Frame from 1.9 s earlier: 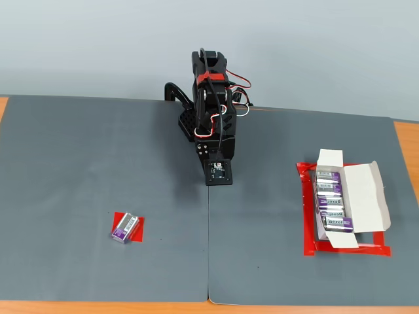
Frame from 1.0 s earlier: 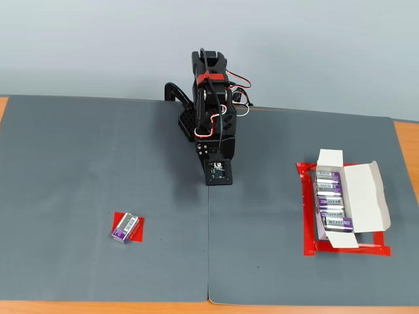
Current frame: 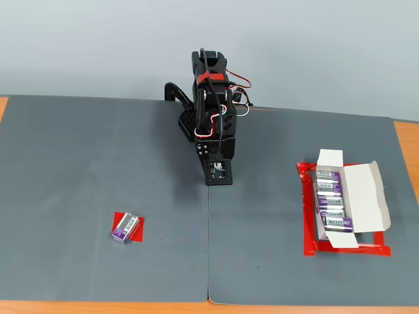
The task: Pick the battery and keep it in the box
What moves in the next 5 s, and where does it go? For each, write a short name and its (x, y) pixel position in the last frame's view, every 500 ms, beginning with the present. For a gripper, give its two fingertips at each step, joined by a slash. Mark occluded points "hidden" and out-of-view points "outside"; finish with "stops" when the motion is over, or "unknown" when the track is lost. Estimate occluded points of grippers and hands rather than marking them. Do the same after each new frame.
gripper: (215, 185)/(215, 185) (215, 185)/(215, 185) (217, 187)/(216, 187) (192, 195)/(192, 195) (140, 204)/(140, 204) (127, 221)/(127, 221) (127, 225)/(123, 223) (134, 230)/(117, 219) (139, 233)/(122, 222) (136, 235)/(119, 224) (136, 235)/(119, 224)

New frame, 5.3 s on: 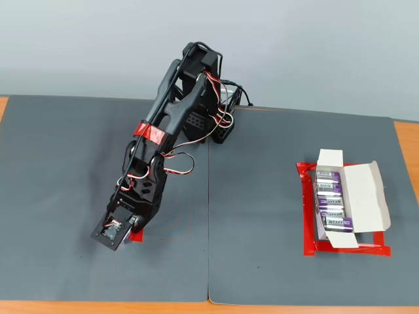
purple and silver 9V battery: (126, 228) (131, 229) (136, 229) (178, 221) (245, 208) (312, 194) (337, 191) (334, 194) (331, 198) stops
gripper: (134, 234)/(117, 223) (134, 234)/(127, 229) (139, 233)/(132, 229) (177, 237)/(167, 235) (272, 230)/(264, 233) (336, 189)/(333, 194) (342, 187)/(340, 193) (339, 185)/(338, 192) (340, 186)/(338, 198) (345, 186)/(344, 191) (323, 194)/(323, 194)

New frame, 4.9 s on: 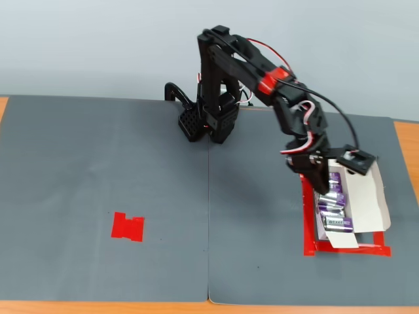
gripper: (332, 193)/(332, 193) (271, 196)/(271, 196) (220, 194)/(220, 194) (216, 196)/(216, 196) (215, 201)/(215, 201) (213, 197)/(213, 197) (211, 187)/(211, 187) (212, 185)/(212, 185) stops

